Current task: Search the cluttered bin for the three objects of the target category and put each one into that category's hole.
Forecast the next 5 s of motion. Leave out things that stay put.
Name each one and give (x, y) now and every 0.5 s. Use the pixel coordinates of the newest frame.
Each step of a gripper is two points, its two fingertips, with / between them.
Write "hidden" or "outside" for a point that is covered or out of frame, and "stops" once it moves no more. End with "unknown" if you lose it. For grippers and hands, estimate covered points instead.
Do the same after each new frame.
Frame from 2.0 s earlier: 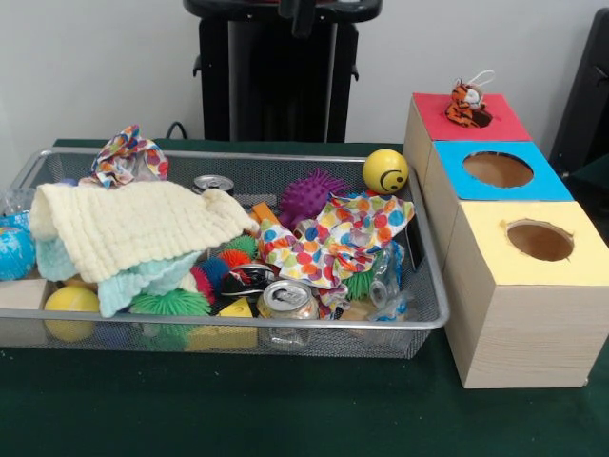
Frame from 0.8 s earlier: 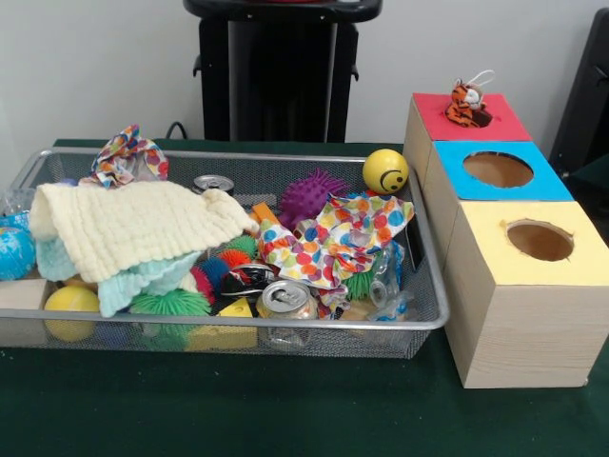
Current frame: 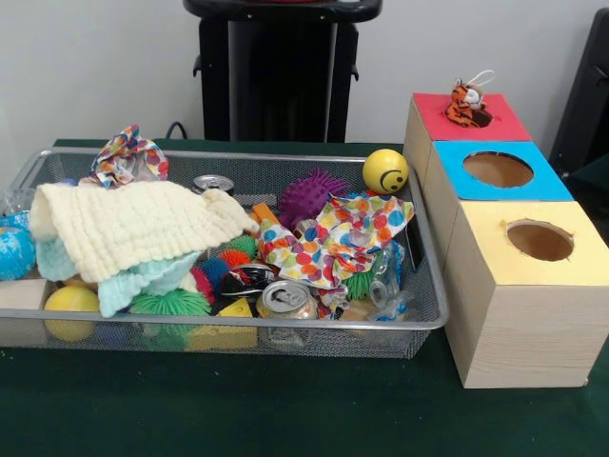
gripper: outside (547, 1)/outside (568, 32)/(530, 23) (538, 62)/(504, 52) (508, 59)/(474, 49) (490, 49)/(458, 38) (481, 50)/(451, 38) (471, 53)/(443, 41) (466, 64)/(440, 54) (459, 59)/(459, 59) (475, 57)/(475, 57)

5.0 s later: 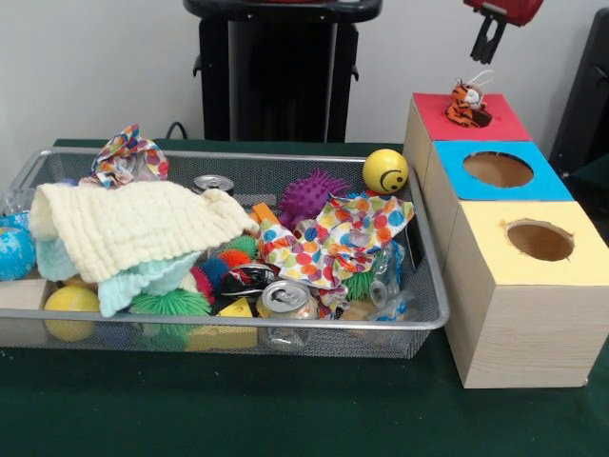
gripper: (475, 60)/(475, 60) (462, 83)/(462, 83) (447, 103)/(447, 103) (444, 109)/(444, 109) (456, 78)/(456, 78) (470, 44)/(470, 44) (485, 40)/(485, 40) (458, 51)/(458, 51) (446, 86)/(446, 86) (483, 120)/(483, 120) (494, 126)/(494, 126)

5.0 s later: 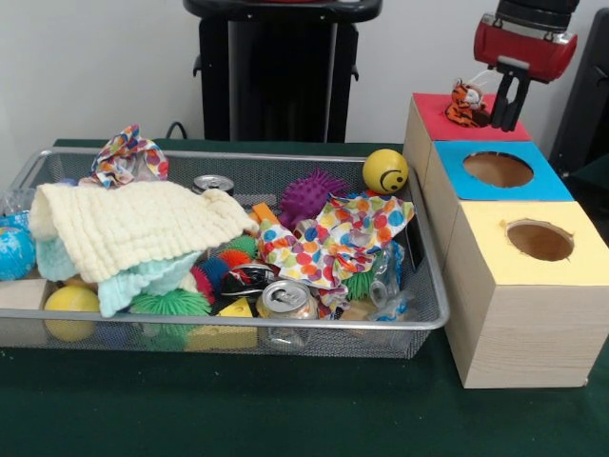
gripper: (494, 126)/(494, 126) (487, 124)/(487, 124) (490, 105)/(490, 105) (493, 112)/(493, 112) (488, 128)/(488, 128) (487, 129)/(487, 129) (488, 121)/(488, 121) (496, 79)/(496, 79) (490, 73)/(490, 73) (483, 74)/(483, 74) (479, 60)/(479, 60)

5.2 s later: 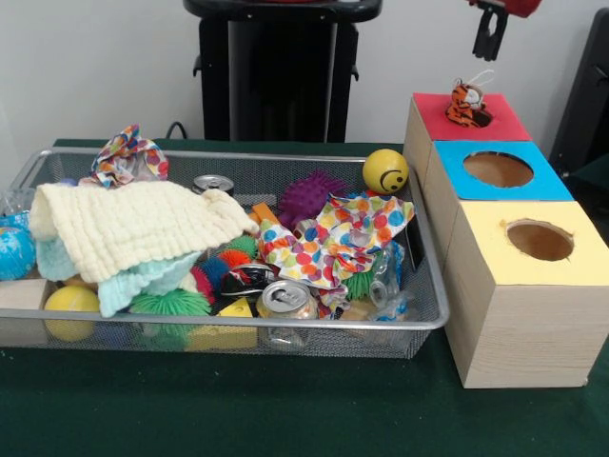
gripper: (478, 56)/(478, 56) (464, 61)/(464, 61) (452, 76)/(452, 76) (448, 92)/(448, 92) (447, 96)/(447, 96) (455, 88)/(455, 88) (454, 71)/(454, 71) (407, 51)/(407, 51) (358, 27)/(358, 27) (360, 18)/(360, 18) (370, 21)/(370, 21)

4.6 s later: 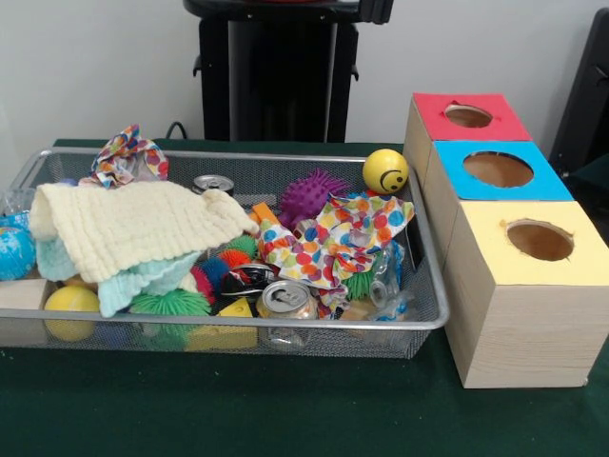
gripper: (364, 19)/(364, 19) (371, 22)/(371, 22) (374, 18)/(374, 18) (382, 18)/(382, 18) (390, 20)/(390, 20) (390, 21)/(390, 21) (377, 22)/(377, 22) (374, 19)/(374, 19) outside outside outside

